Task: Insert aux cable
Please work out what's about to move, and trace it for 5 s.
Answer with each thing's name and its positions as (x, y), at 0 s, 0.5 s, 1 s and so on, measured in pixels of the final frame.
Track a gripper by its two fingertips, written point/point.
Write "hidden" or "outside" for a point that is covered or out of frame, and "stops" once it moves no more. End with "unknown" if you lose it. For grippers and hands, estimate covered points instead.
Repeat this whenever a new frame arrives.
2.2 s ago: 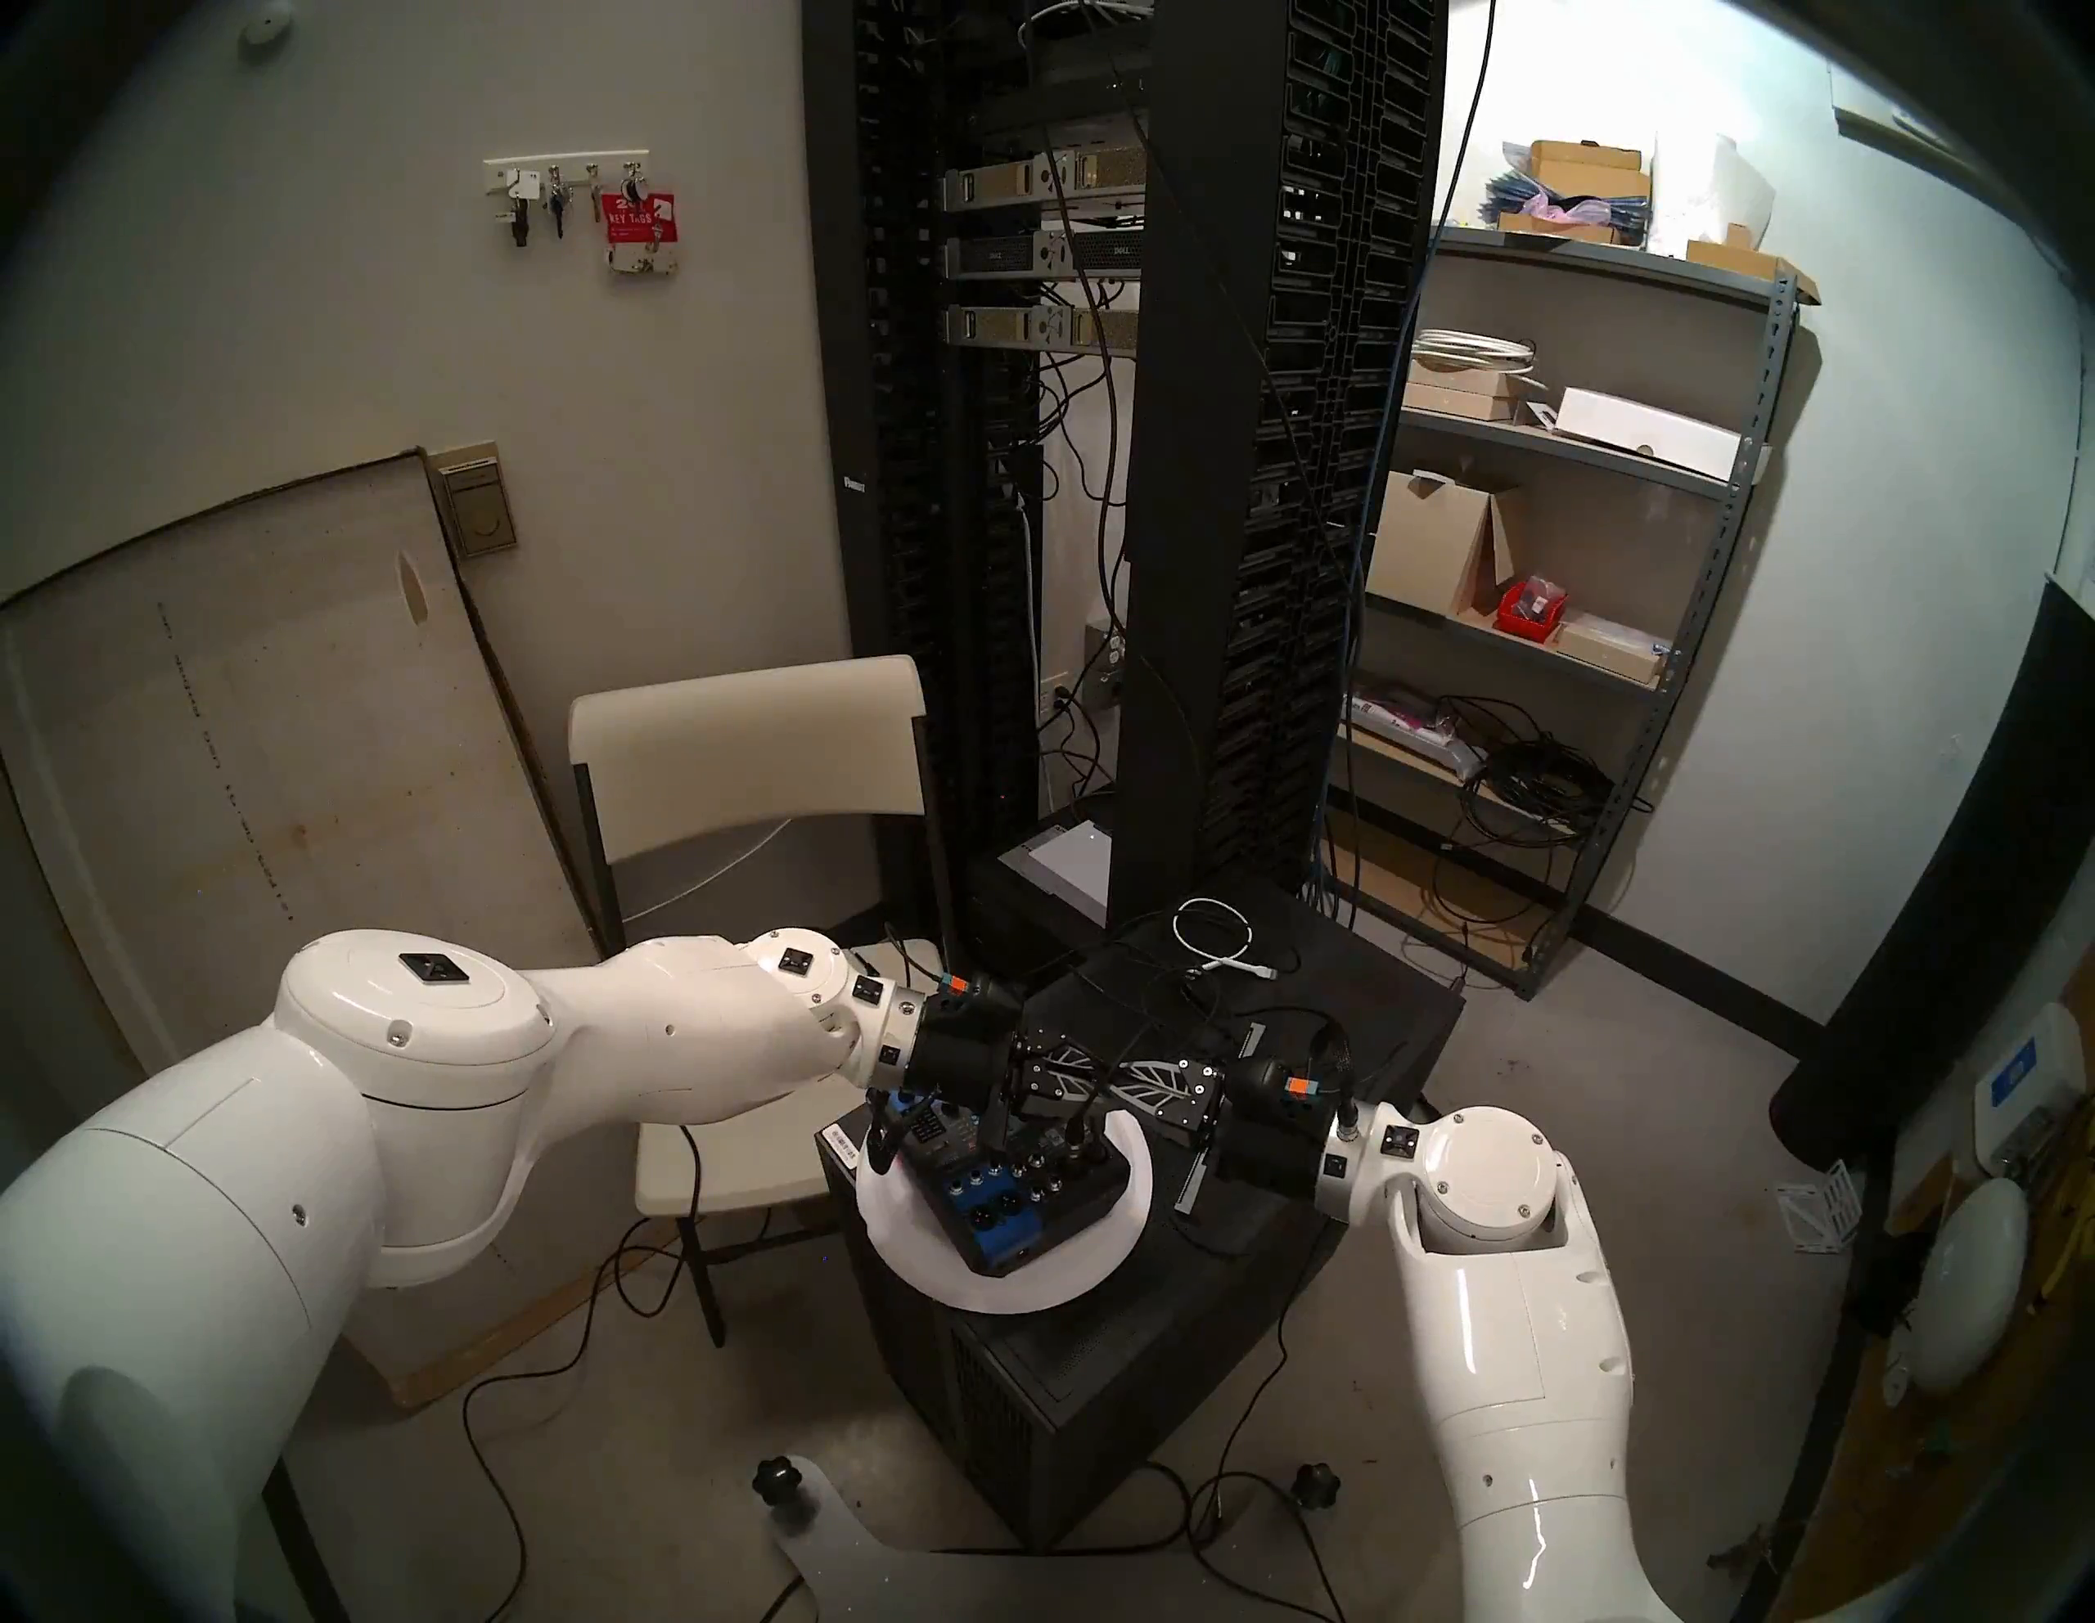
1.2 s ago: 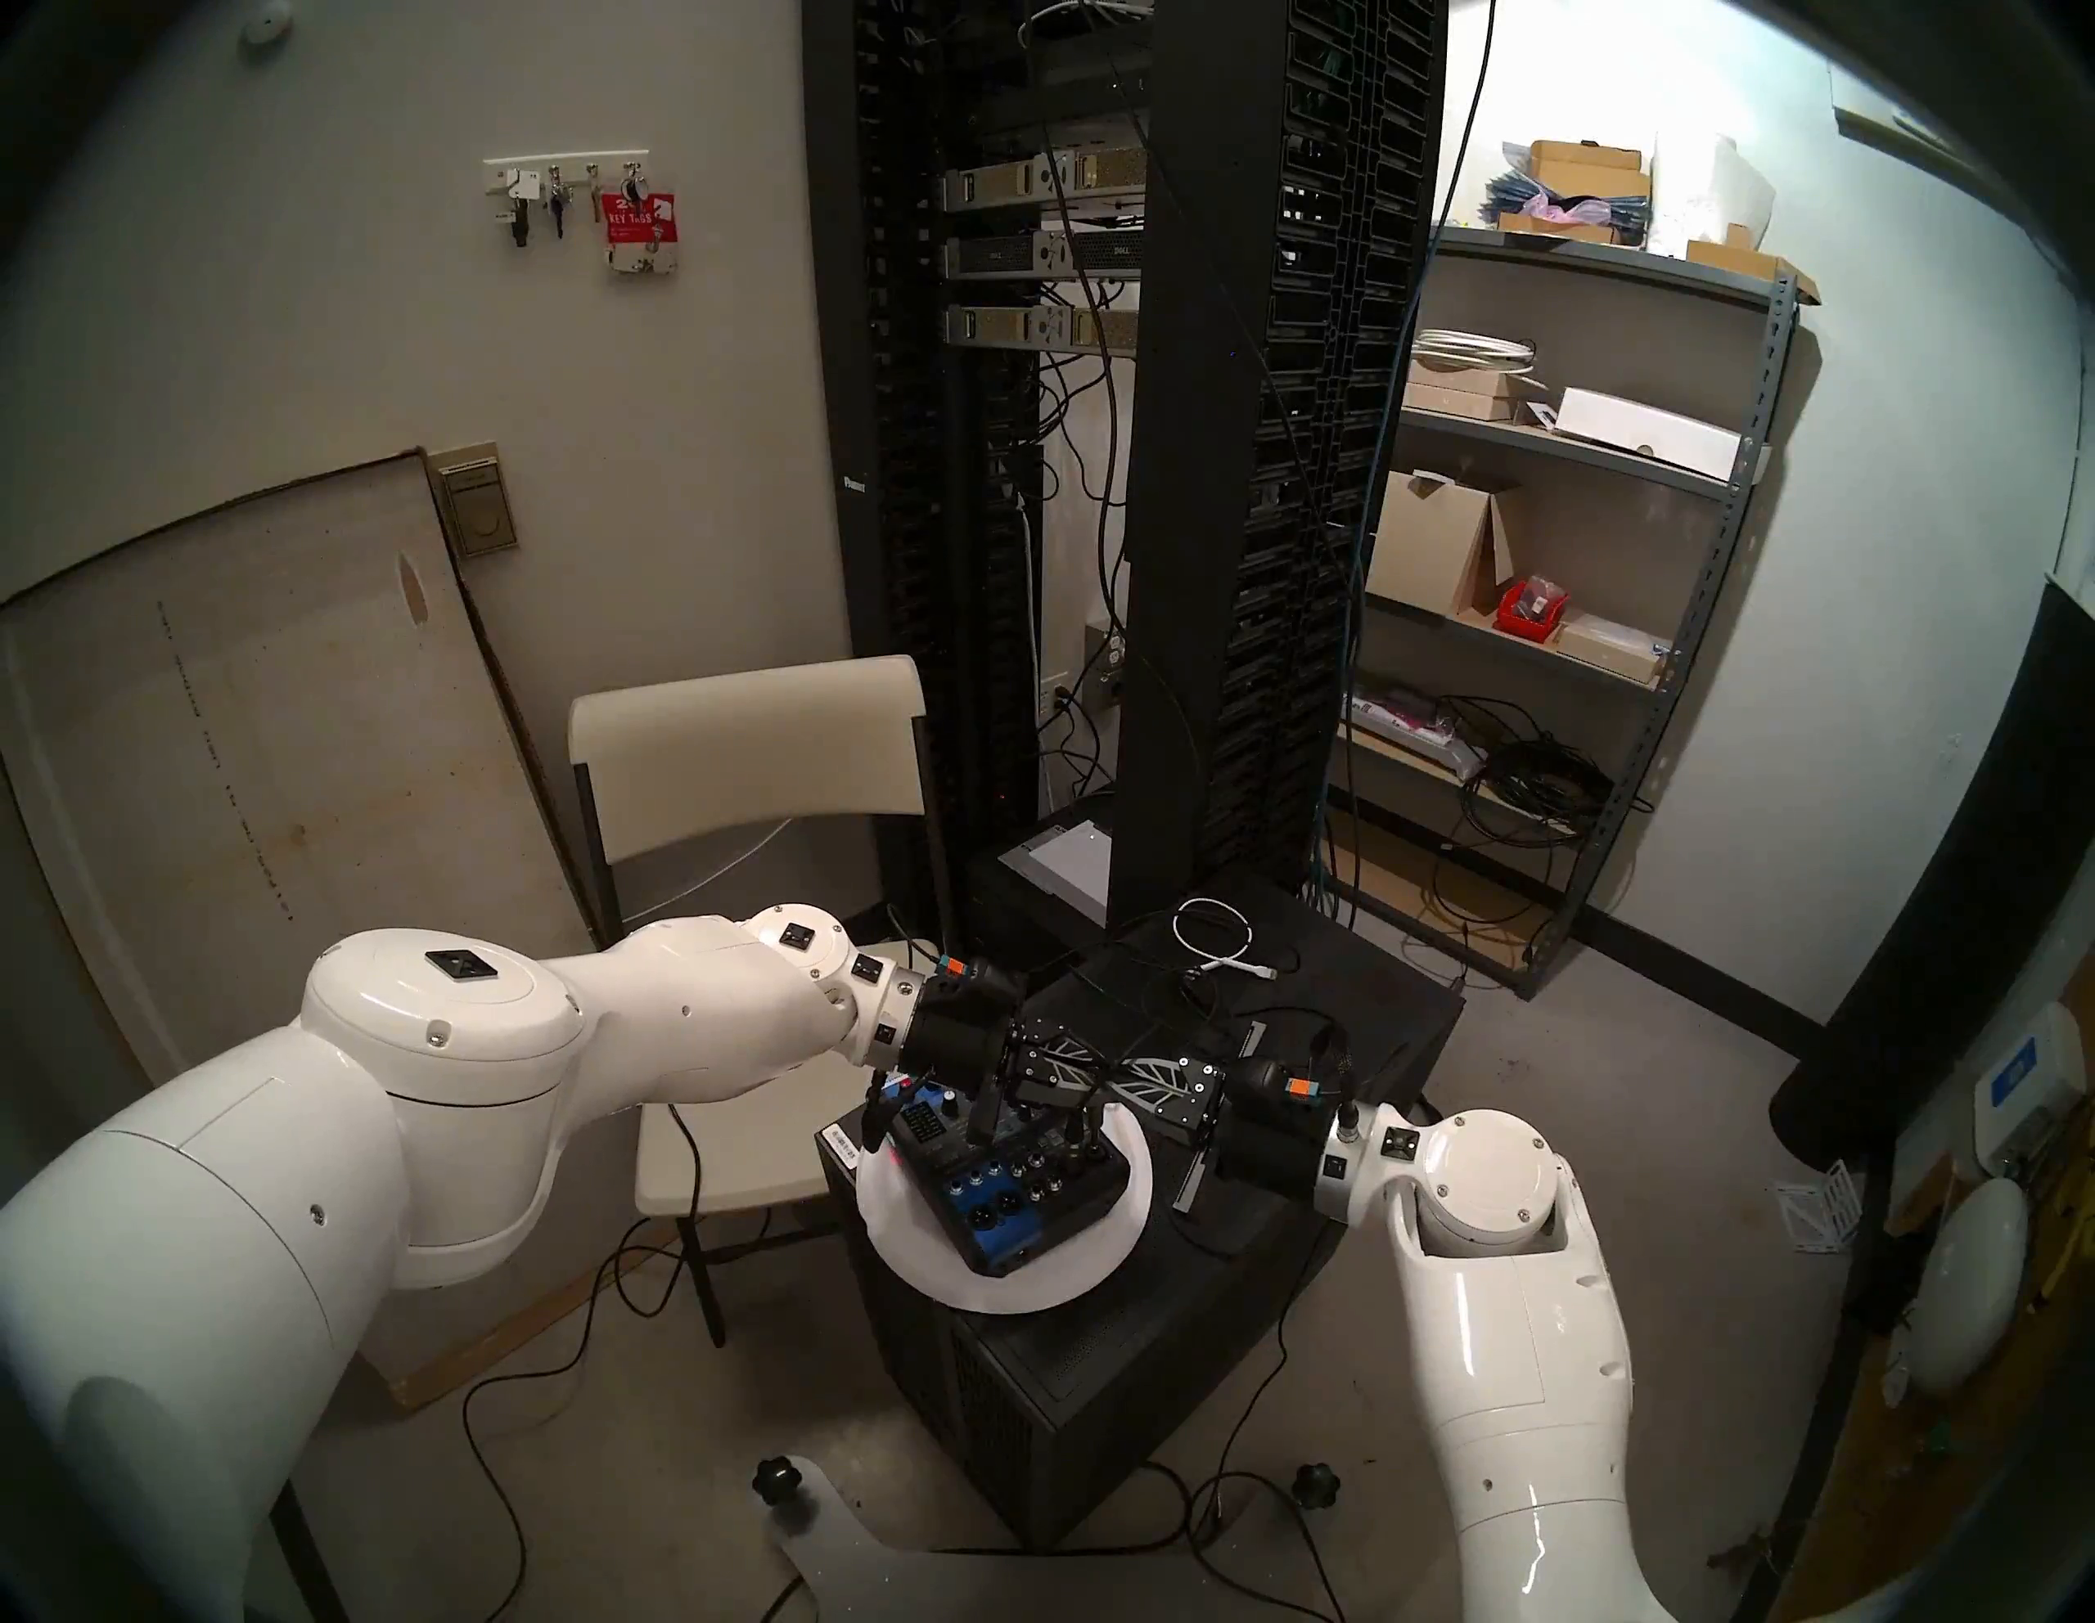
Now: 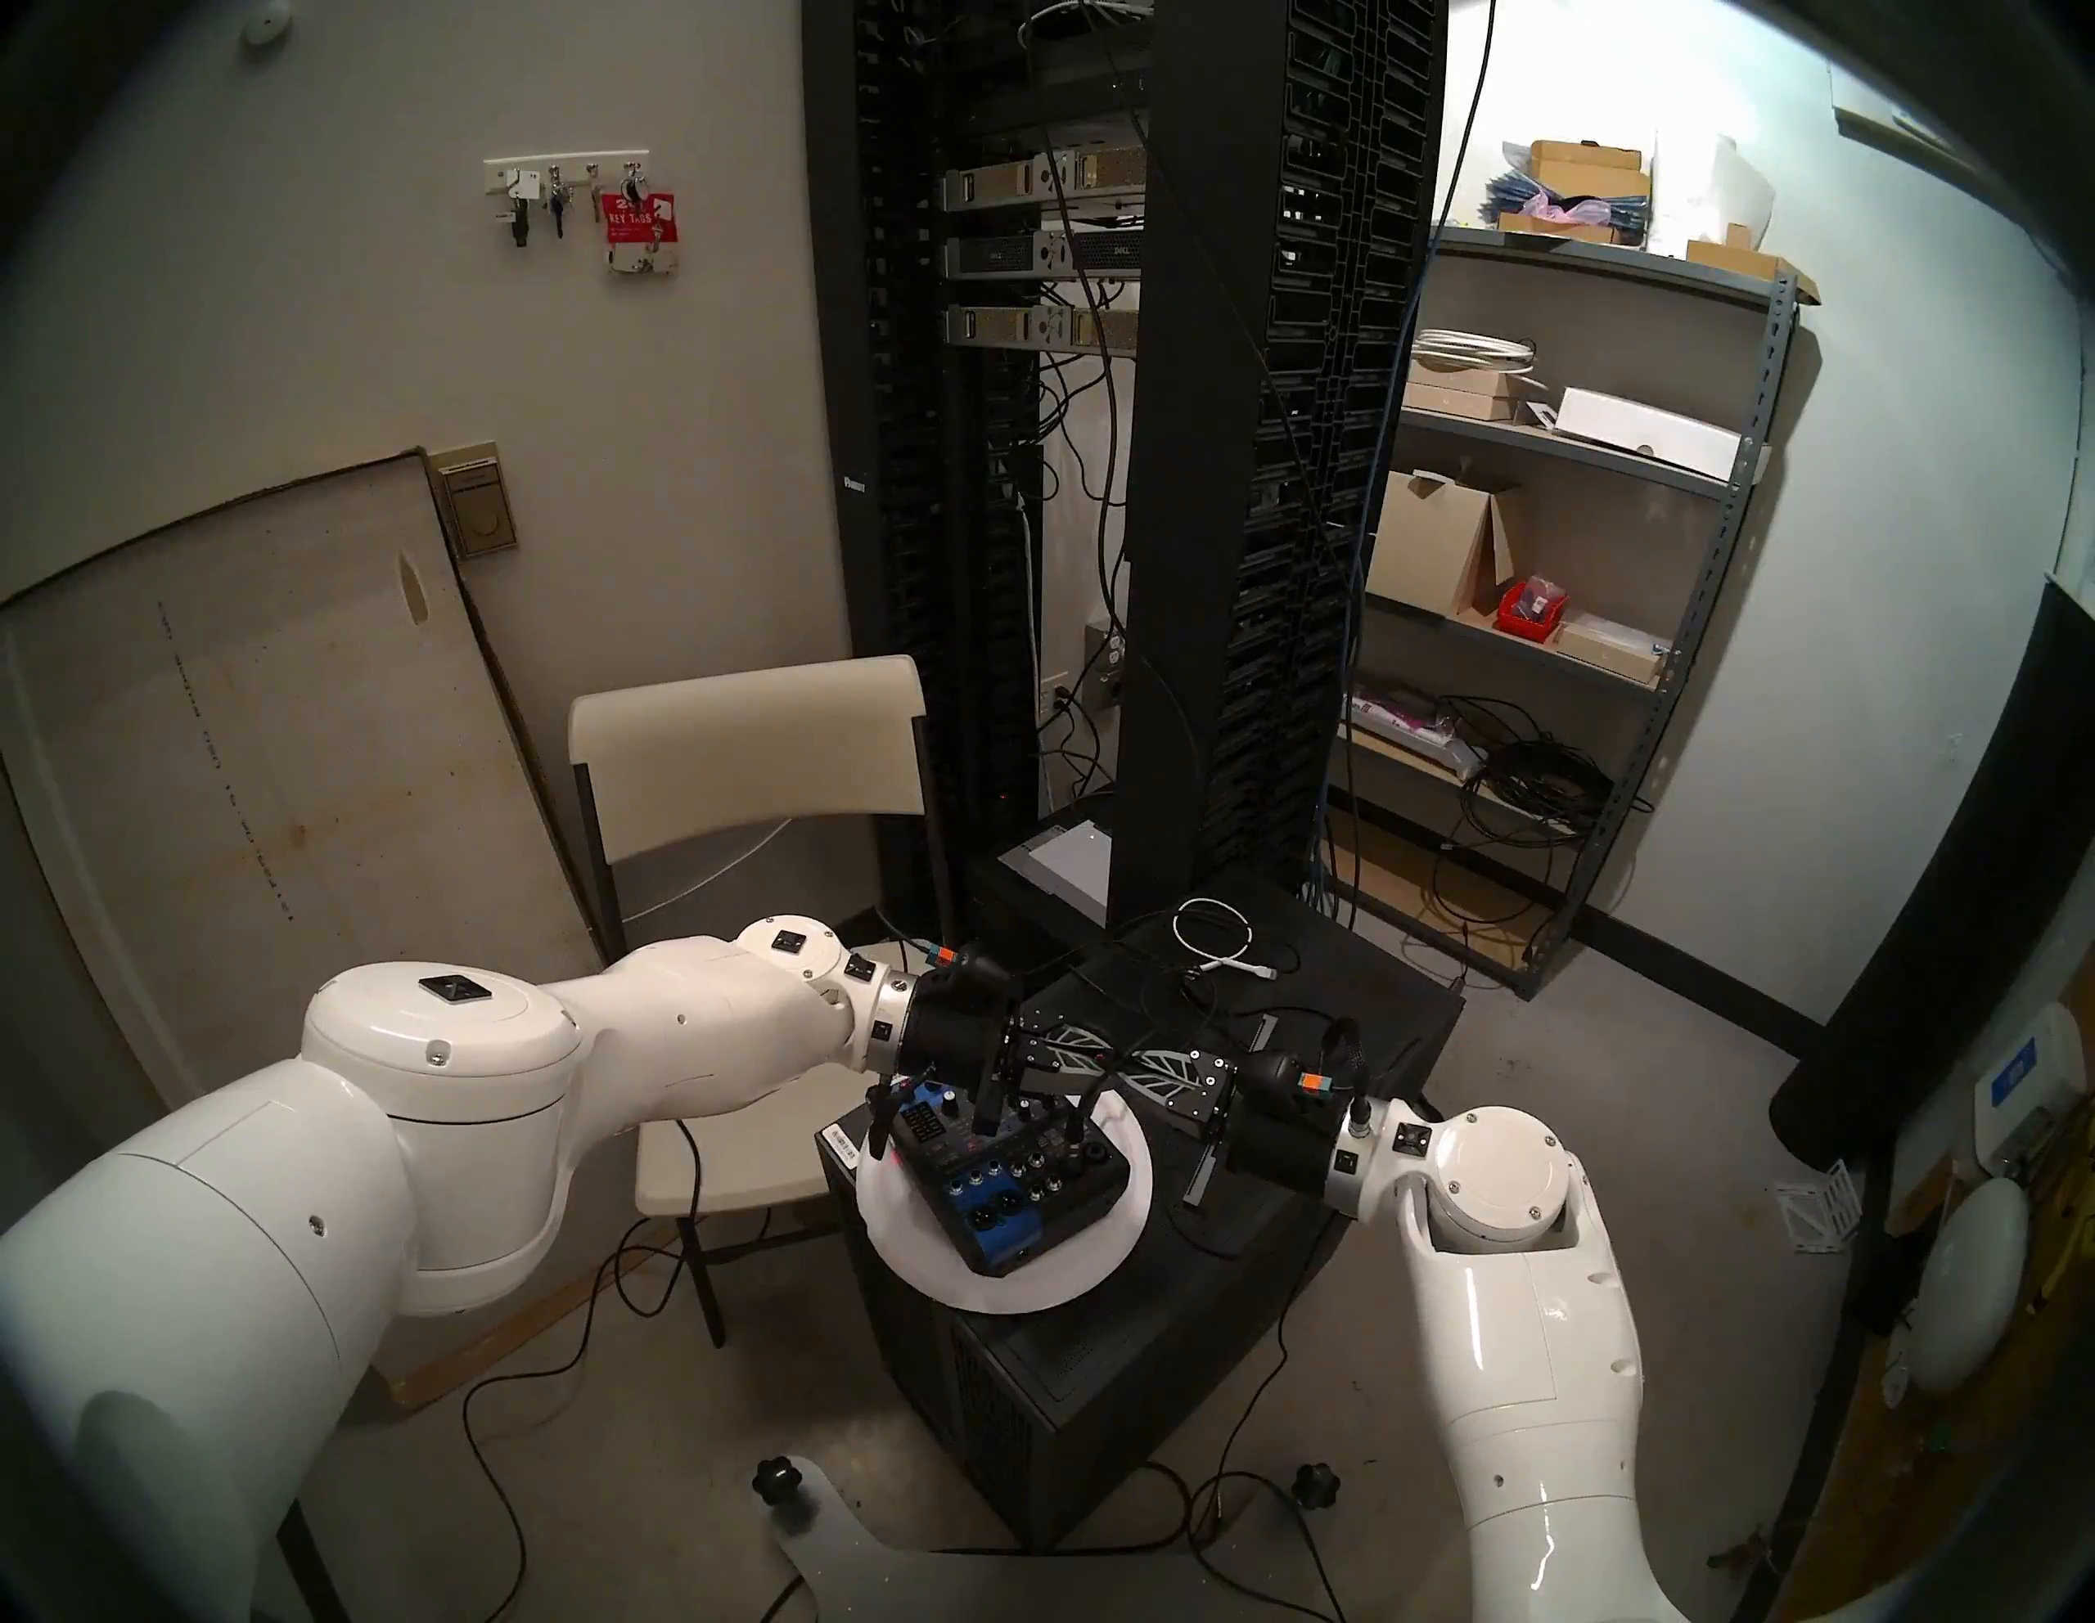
black aux cable with red plug: (1198, 1044) (1198, 1044) (1198, 1041) (1191, 1031) (1185, 1028) (1175, 1031) (1150, 1049) (1125, 1073) (1109, 1088) stops
robot's left gripper: (1130, 1064)/(1130, 1072) (1131, 1062)/(1131, 1070) (1131, 1054)/(1131, 1062) (1121, 1010)/(1121, 1017) (1102, 981)/(1102, 987) (1076, 985)/(1076, 991) (1022, 1019)/(1022, 1026) (974, 1087)/(973, 1094) (928, 1140)/(928, 1147) (908, 1159)/(908, 1166) (911, 1166)/(910, 1172)
robot's right gripper: (1112, 1061)/(1110, 1064) (1116, 1064)/(1113, 1067) (1118, 1056)/(1112, 1068) (1126, 1077)/(1113, 1101) (1125, 1109)/(1112, 1135) (1115, 1126)/(1102, 1153) (1110, 1118)/(1091, 1158) (1101, 1109)/(1074, 1161) (1092, 1106)/(1067, 1157) stops

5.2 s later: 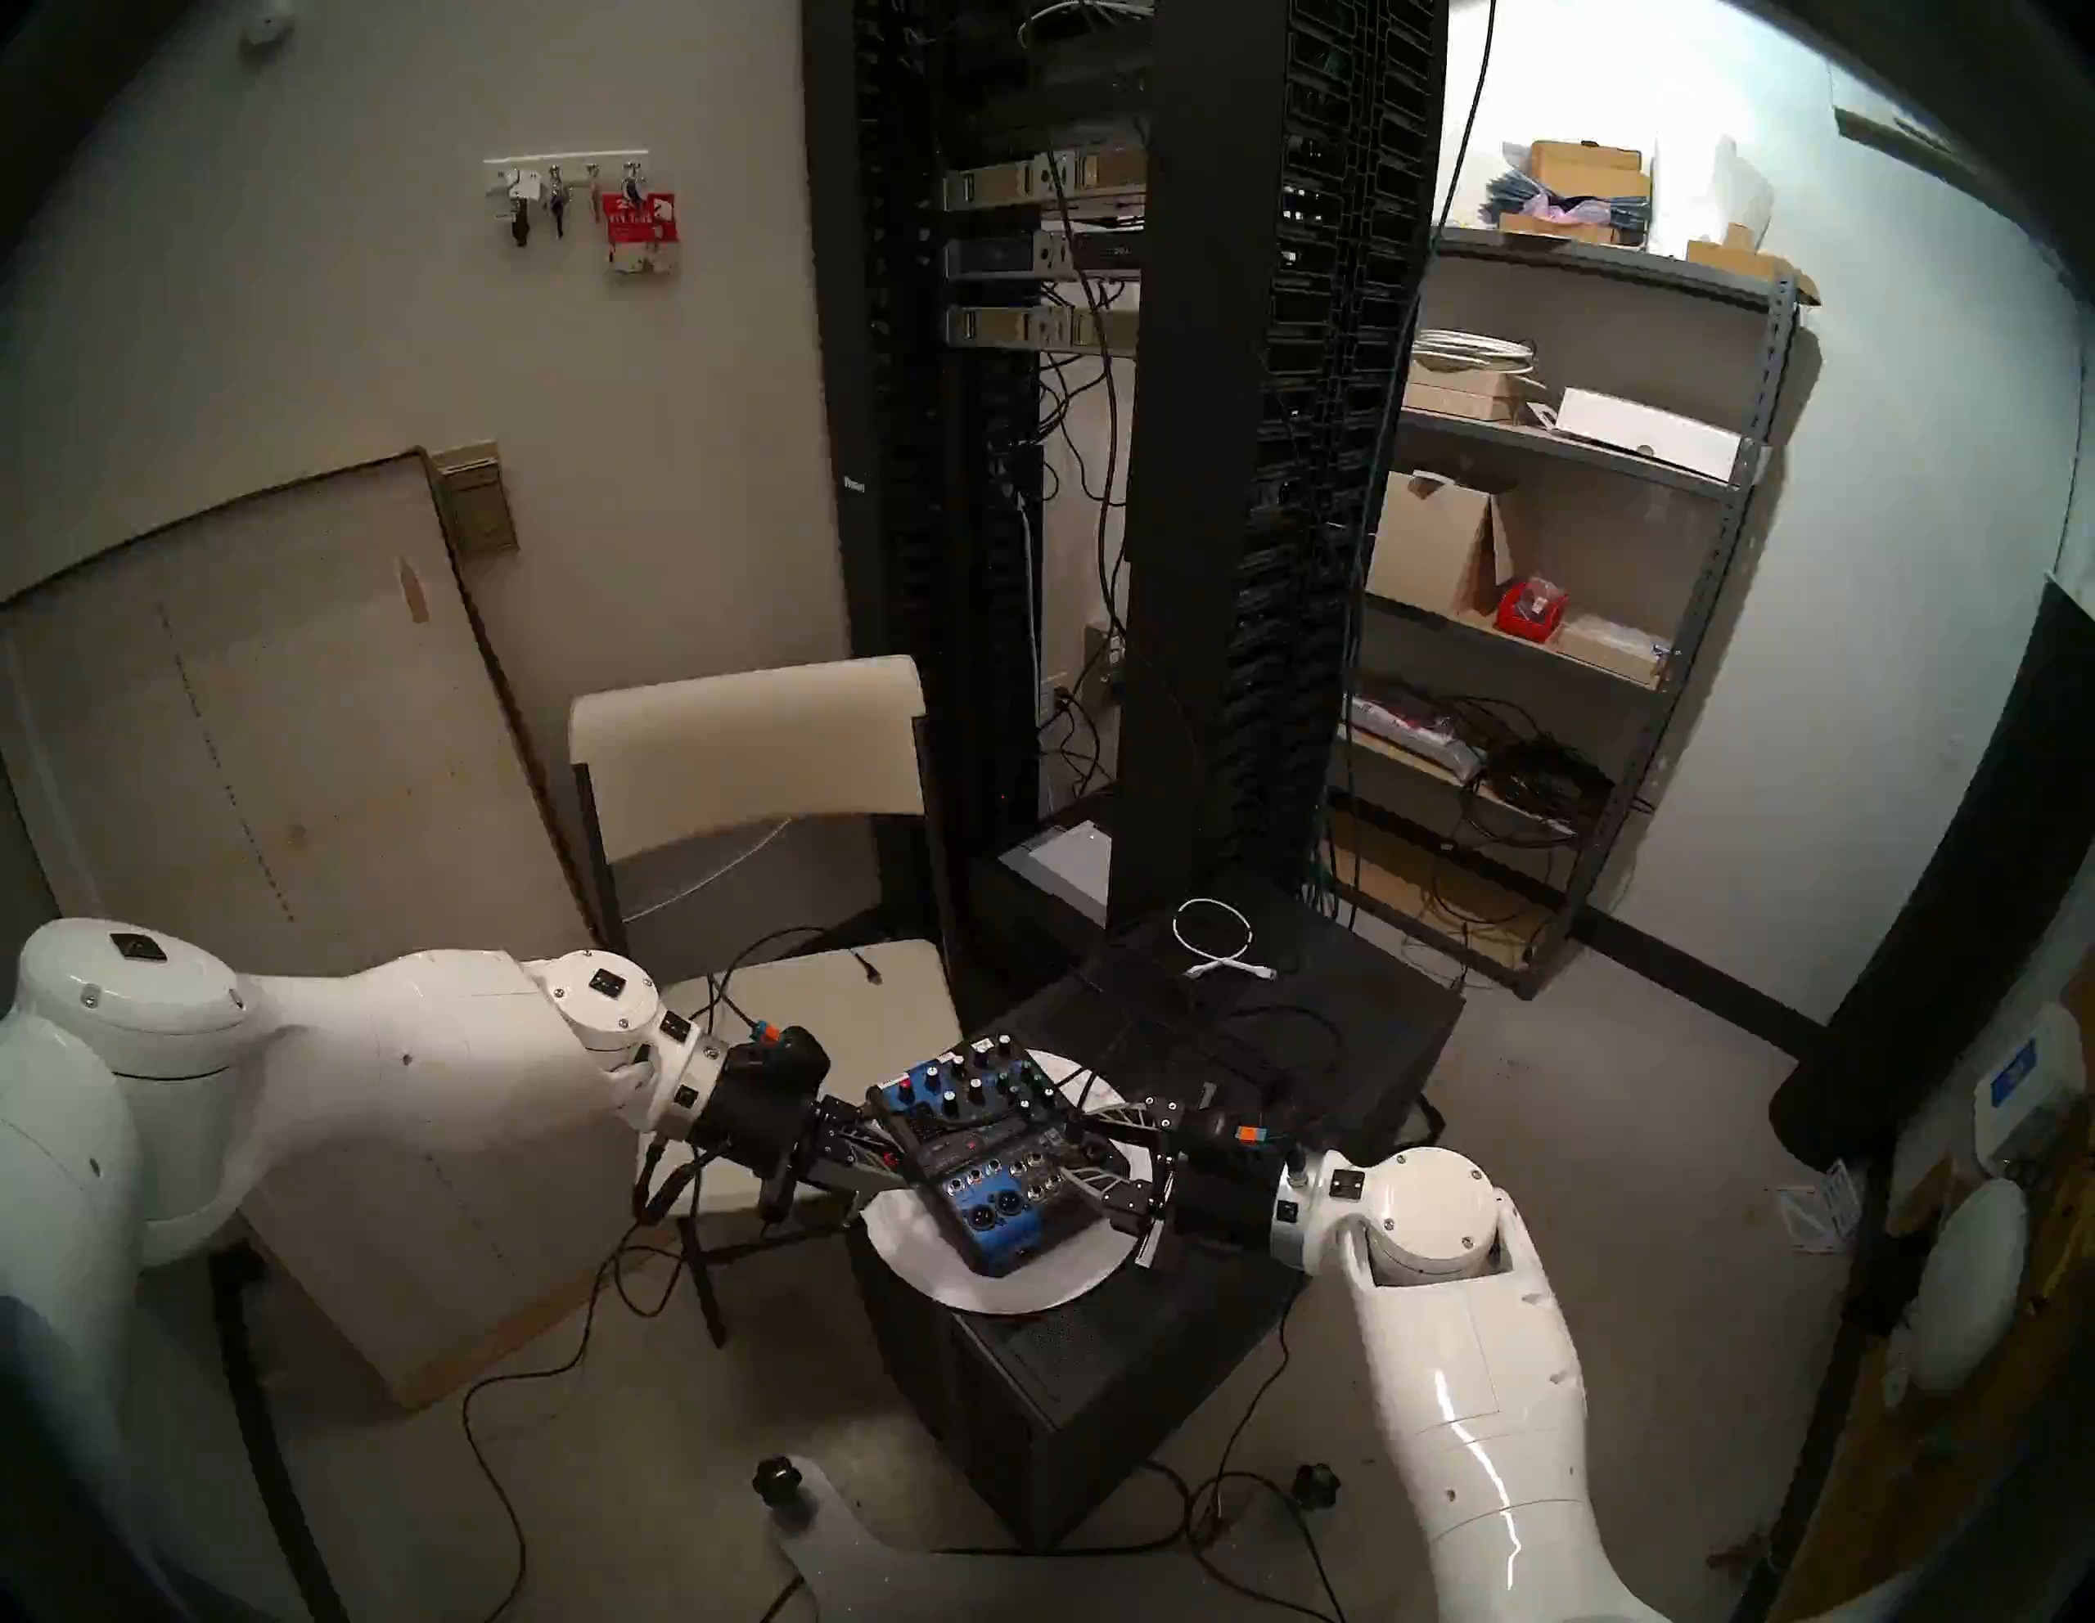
robot's left gripper: (912, 1167)/(912, 1174) (910, 1177)/(909, 1184) (909, 1168)/(909, 1174) (912, 1168)/(912, 1174) (914, 1165)/(914, 1171) (915, 1144)/(915, 1150) (931, 1107)/(931, 1113) (946, 1094)/(945, 1100) (941, 1118)/(941, 1124) (899, 1140)/(899, 1146) (876, 1145)/(875, 1151)
robot's right gripper: (1073, 1113)/(1051, 1159) (1063, 1108)/(1041, 1152) (1064, 1106)/(1042, 1149) (1068, 1113)/(1052, 1145) (1068, 1124)/(1052, 1157) (1060, 1141)/(1046, 1175) (1043, 1154)/(1028, 1189) stops

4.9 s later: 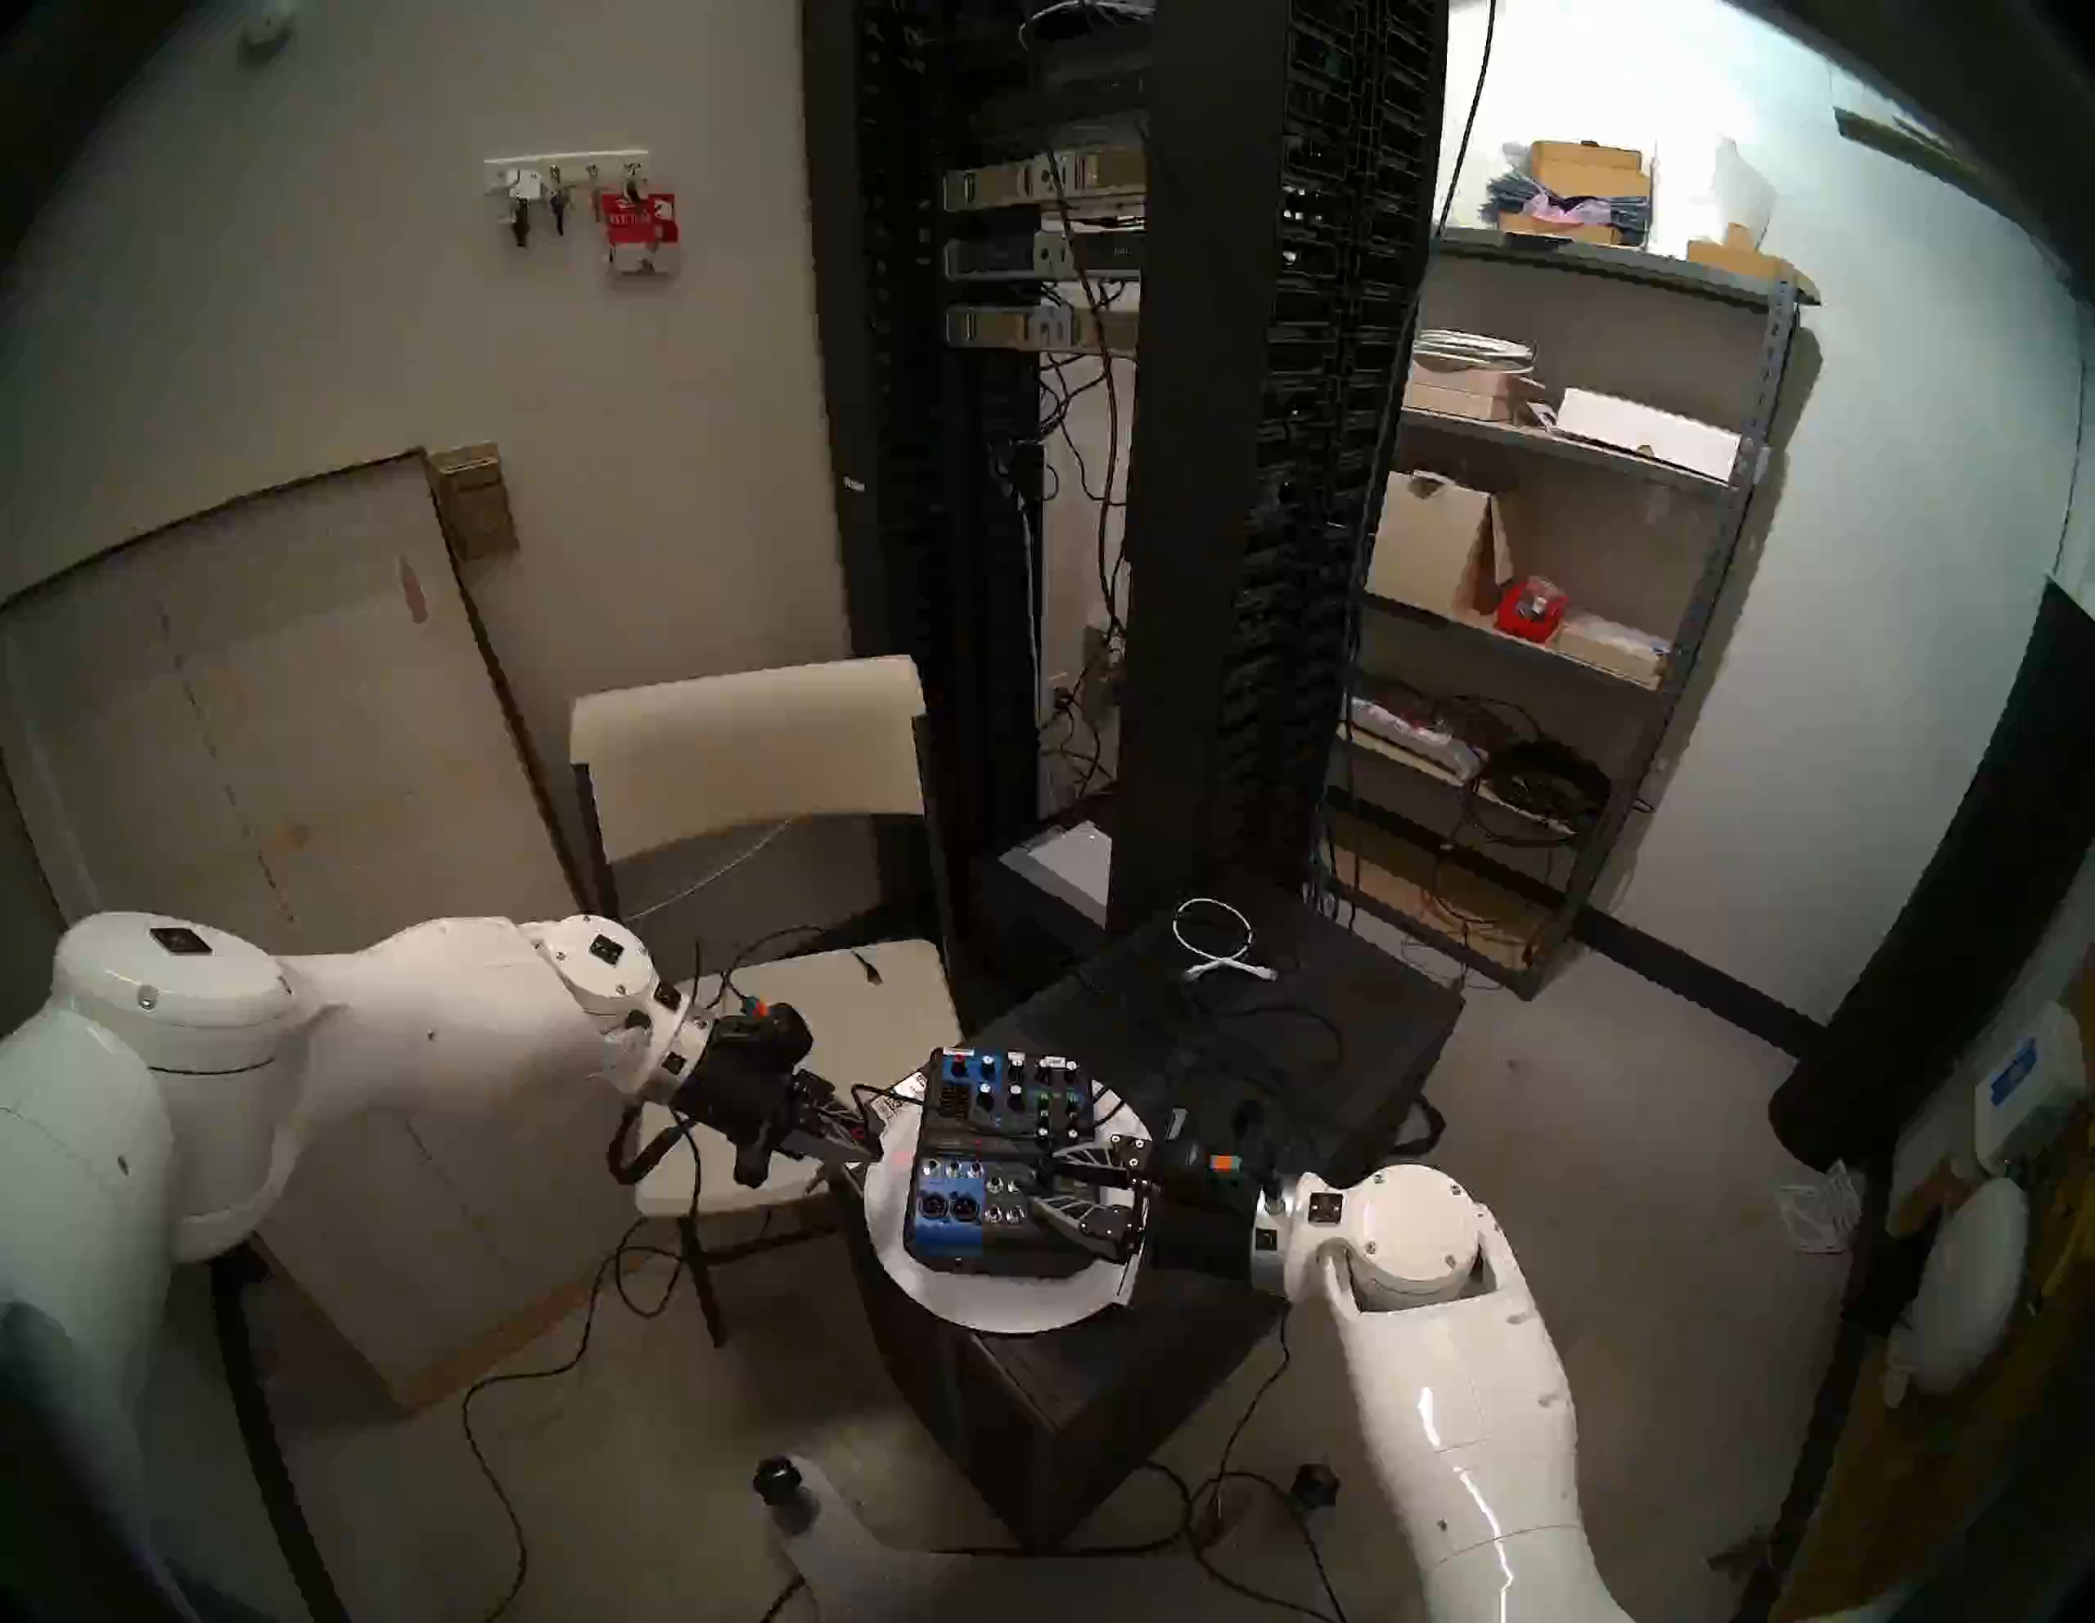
black aux cable with red plug: (1080, 1106) (1087, 1103) (1091, 1103) (1096, 1102) (1102, 1101) (1109, 1100) (1113, 1099) (1113, 1099) (1116, 1099) (1119, 1088) (1127, 1077)
robot's left gripper: (877, 1143)/(876, 1149) (892, 1137)/(891, 1142) (903, 1132)/(903, 1138) (915, 1126)/(915, 1132) (921, 1123)/(921, 1128) (935, 1116)/(935, 1121) (943, 1113)/(942, 1118) (936, 1104)/(935, 1109) (941, 1118)/(940, 1124) (922, 1091)/(921, 1097) (980, 1020)/(979, 1026)

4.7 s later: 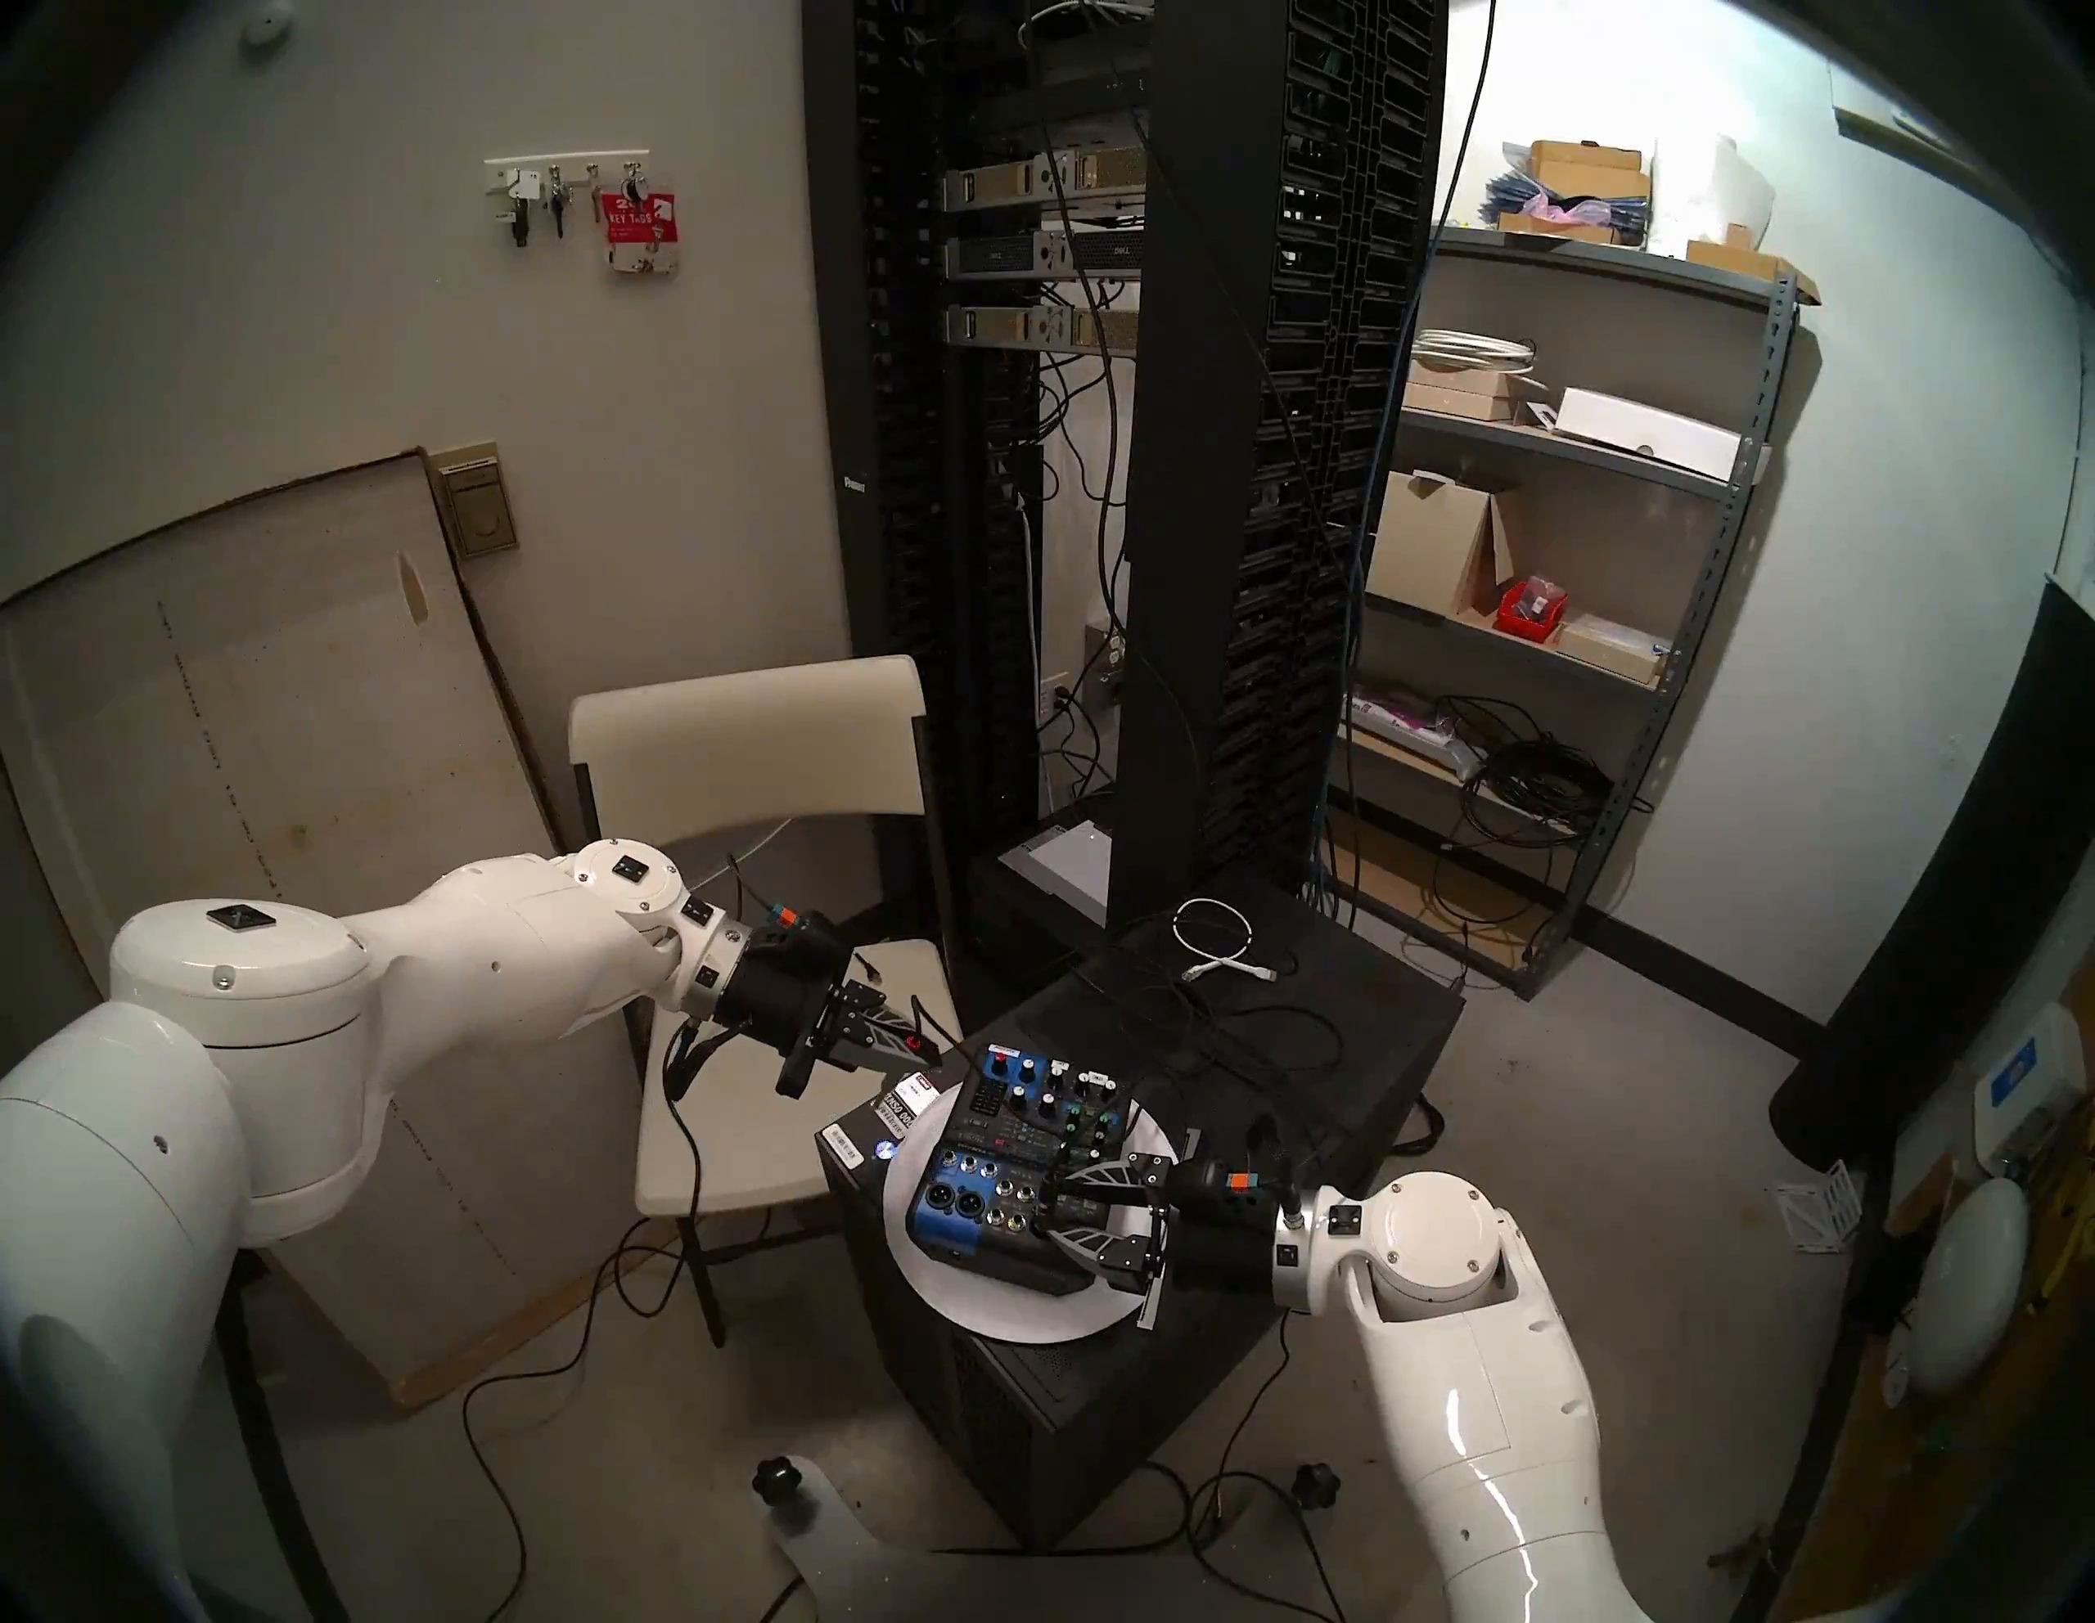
black aux cable with red plug: (1120, 1083) (1131, 1073) (1143, 1062) (1156, 1056) (1166, 1056) stops
robot's left gripper: (936, 1052)/(935, 1058) (1003, 1012)/(1003, 1018) (1019, 1012)/(1019, 1019) (1047, 1006)/(1047, 1013) (1084, 1028)/(1085, 1034) (1103, 1038)/(1104, 1045) (1118, 1025)/(1120, 1031) (1112, 1031)/(1114, 1038) (1111, 1039)/(1112, 1046) stops
robot's right gripper: (1055, 1178)/(1039, 1222) (1084, 1161)/(1067, 1204) (1091, 1155)/(1074, 1198) (1117, 1123)/(1097, 1162) (1088, 1088)/(1068, 1127) (1081, 1076)/(1061, 1115) (1081, 1070)/(1061, 1109) stops

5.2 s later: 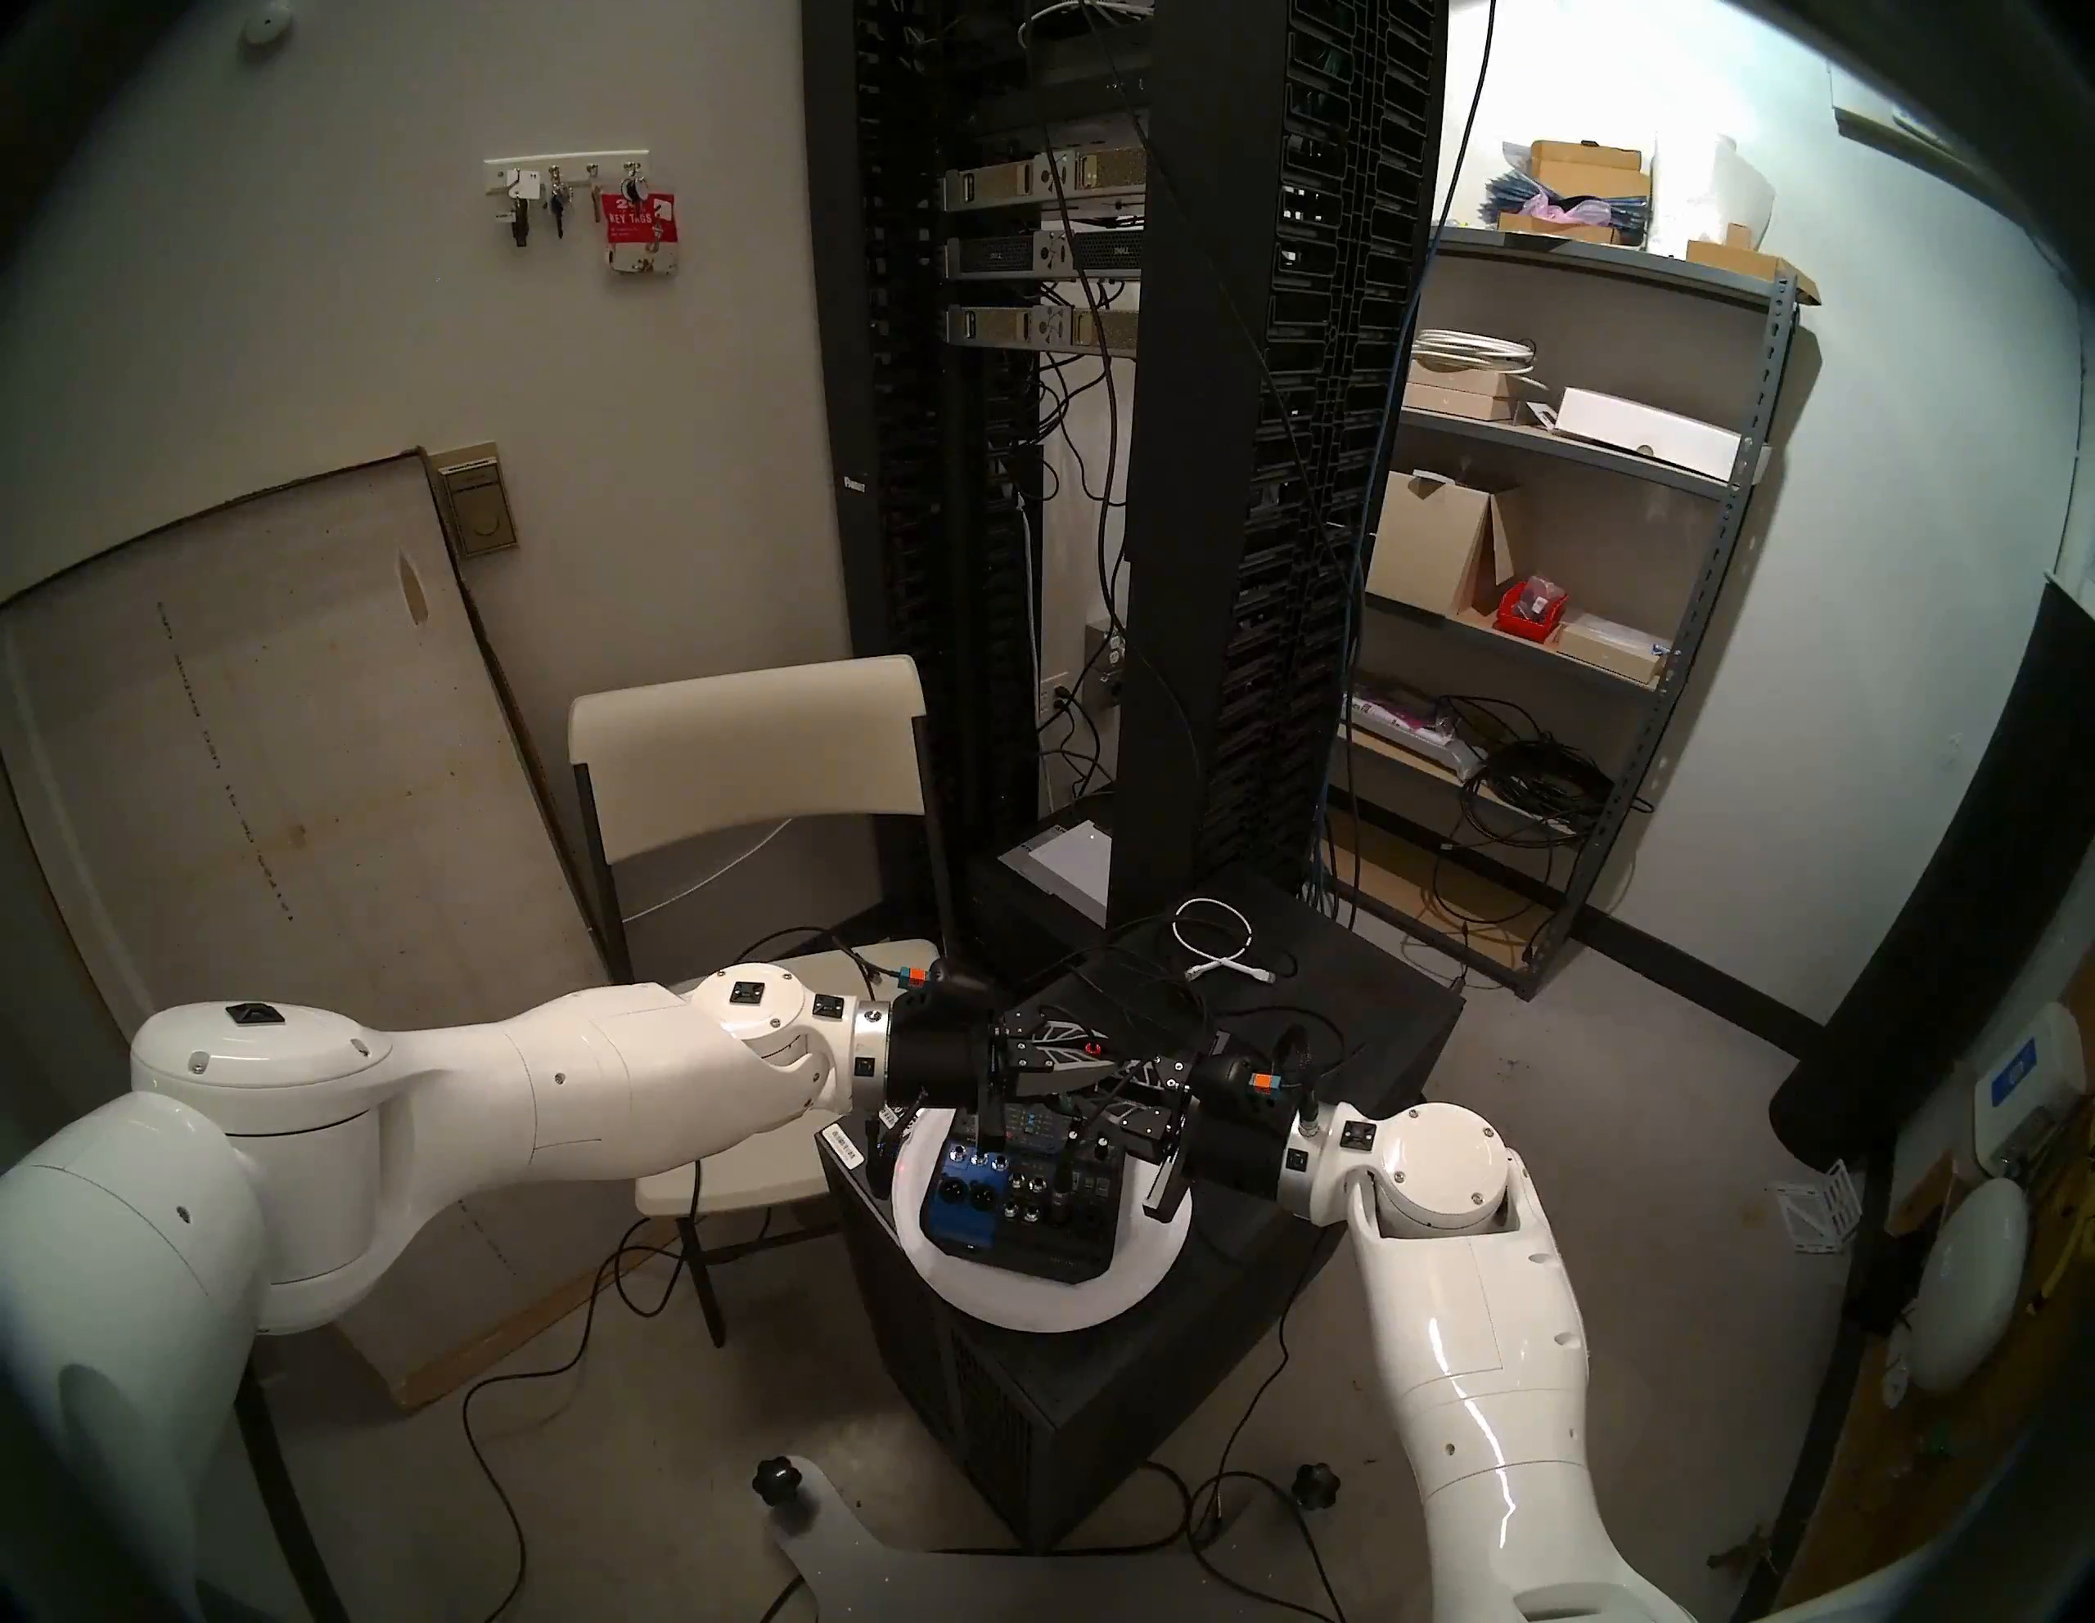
black aux cable with red plug: (1178, 1063) (1178, 1067) (1178, 1070) (1178, 1070) (1181, 1070) (1186, 1073) (1194, 1079) (1205, 1088) (1223, 1099) (1243, 1109) (1239, 1107)
robot's left gripper: (1121, 1050)/(1122, 1056) (1118, 1061)/(1119, 1068) (1117, 1067)/(1120, 1087) (1111, 1062)/(1117, 1103) (1082, 1055)/(1091, 1110) (1061, 1042)/(1071, 1102) (1032, 1015)/(1042, 1080) (1008, 1004)/(1021, 1067) (1010, 994)/(1023, 1055) stops
robot's right gripper: (1081, 1062)/(1063, 1096) (1073, 1081)/(1070, 1088) (1073, 1090)/(1070, 1096) (1080, 1083)/(1077, 1089) (1095, 1080)/(1092, 1085) (1100, 1100)/(1097, 1105) (1128, 1136)/(1125, 1141) (1158, 1161)/(1155, 1166) (1170, 1203)/(1168, 1208) (1218, 1222)/(1215, 1227) (1198, 1204)/(1195, 1210)

